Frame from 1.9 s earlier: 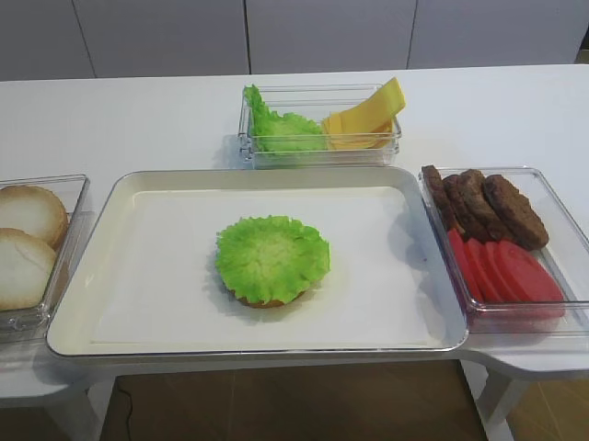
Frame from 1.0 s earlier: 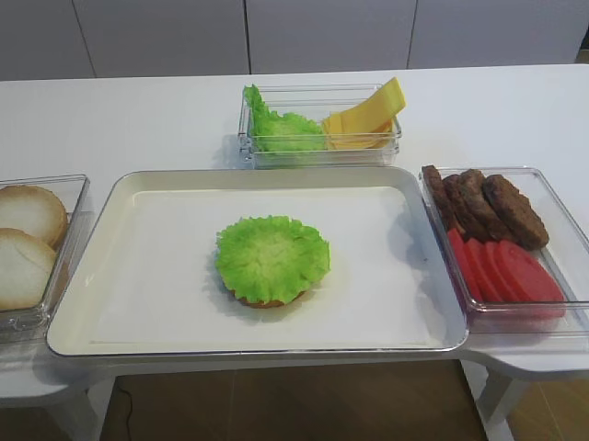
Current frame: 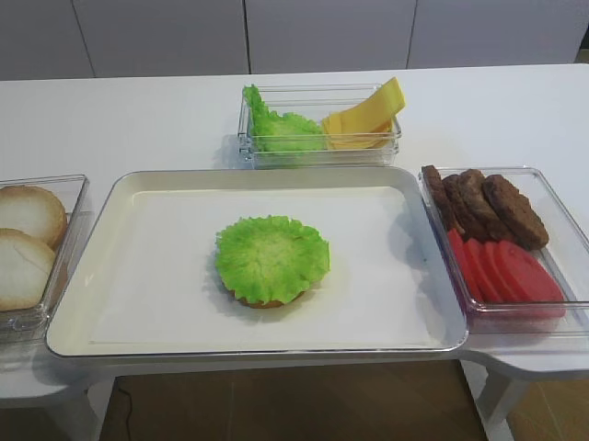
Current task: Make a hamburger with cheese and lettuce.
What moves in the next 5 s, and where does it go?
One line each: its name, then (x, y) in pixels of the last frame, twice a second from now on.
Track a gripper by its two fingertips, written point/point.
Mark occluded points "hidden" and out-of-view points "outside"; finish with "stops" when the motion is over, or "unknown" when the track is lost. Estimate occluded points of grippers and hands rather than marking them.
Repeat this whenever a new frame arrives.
robot's right gripper: outside outside outside (483, 156)/(564, 155) (437, 224)/(501, 211) (437, 245)/(480, 232) (436, 252)/(470, 241) (444, 253)/(465, 246) (447, 252)/(464, 246) (448, 252)/(465, 246) (437, 252)/(468, 241)

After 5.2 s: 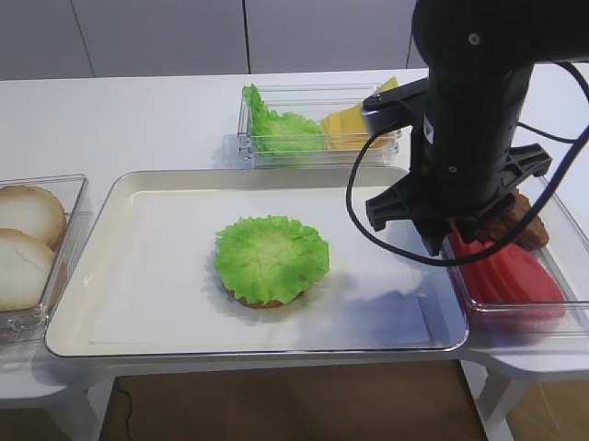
red tomato slice: (466, 263) (466, 263) (466, 264) (466, 265) (468, 266) (472, 265) (485, 249) (510, 202) (444, 152) (321, 175) (303, 208)
robot's right gripper: (433, 246)/(464, 235) (436, 244)/(459, 236) (436, 242)/(460, 234) (437, 242)/(461, 233) (439, 247)/(460, 239) (449, 241)/(458, 238) (465, 211)/(475, 208) (499, 154)/(510, 152) (417, 111)/(427, 107) (292, 142)/(300, 137) (276, 184)/(283, 178)

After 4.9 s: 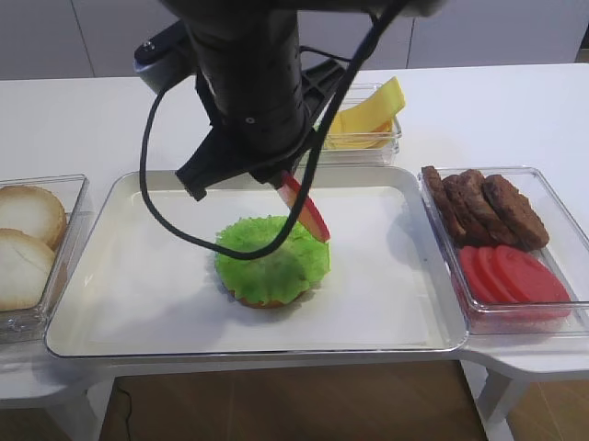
red tomato slice: (303, 206) (305, 221) (304, 222) (294, 218) (296, 220) (296, 222) (288, 230) (277, 242) (271, 254) stops
robot's right gripper: (276, 179)/(283, 173) (277, 196)/(284, 190) (276, 198)/(283, 192) (267, 194)/(274, 188) (264, 189)/(271, 184) (270, 199)/(277, 193) (259, 212)/(282, 192) (245, 239)/(283, 208) (229, 261)/(272, 229) (245, 226)/(289, 199) (372, 108)/(417, 102)

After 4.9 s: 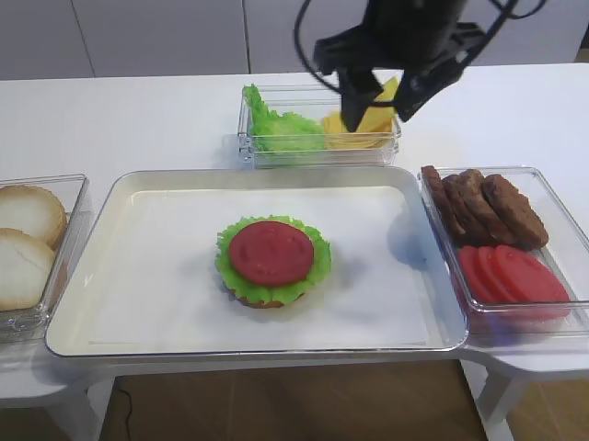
robot's right gripper: (346, 125)/(392, 117) (501, 86)/(554, 85) outside outside outside stops

